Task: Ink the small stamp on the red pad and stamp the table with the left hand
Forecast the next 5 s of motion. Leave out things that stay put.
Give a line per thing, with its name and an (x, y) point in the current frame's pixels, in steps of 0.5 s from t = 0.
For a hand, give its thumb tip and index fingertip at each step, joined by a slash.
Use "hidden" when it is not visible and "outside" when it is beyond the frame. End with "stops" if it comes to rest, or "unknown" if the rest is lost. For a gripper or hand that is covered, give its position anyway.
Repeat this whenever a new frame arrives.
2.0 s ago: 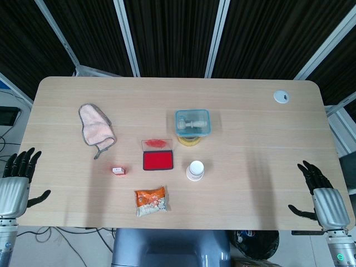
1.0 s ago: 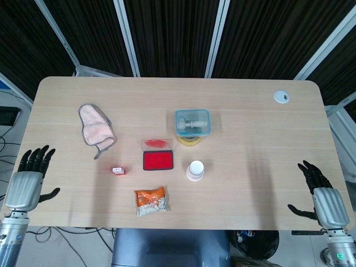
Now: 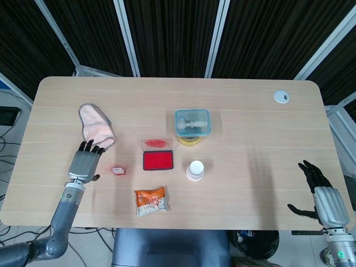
small white and red stamp: (118, 171) (118, 171) (118, 171) (118, 171) (118, 171) (122, 166) (139, 159) (146, 159) hidden hidden hidden
left robot hand: (99, 176)/(104, 149) (109, 175)/(113, 154) (116, 175)/(119, 157) (119, 174)/(122, 159) (120, 174)/(122, 161) (122, 170)/(125, 157) (139, 164)/(144, 150) (146, 163)/(152, 151) (153, 162)/(159, 152) stops

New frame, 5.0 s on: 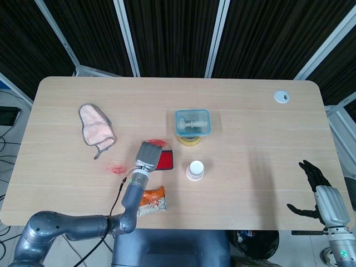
small white and red stamp: hidden hidden hidden hidden hidden hidden hidden (123, 161) (123, 165) (122, 168) (122, 169)
left robot hand: (155, 162)/(161, 151) (155, 162)/(161, 151) (155, 162)/(161, 151) (156, 161)/(162, 151) (156, 162)/(162, 152) (156, 162)/(163, 152) (149, 159)/(155, 148) (132, 162)/(137, 150) (123, 168)/(129, 156) (123, 170)/(128, 159) (122, 171)/(128, 160)

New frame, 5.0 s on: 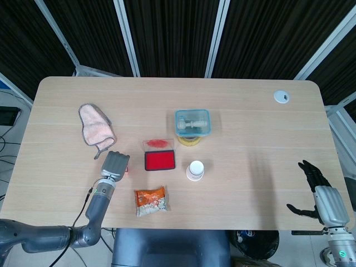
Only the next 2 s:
left robot hand: (122, 171)/(128, 160) (121, 172)/(126, 157) (121, 171)/(126, 153) (110, 170)/(116, 144) (96, 171)/(101, 137)

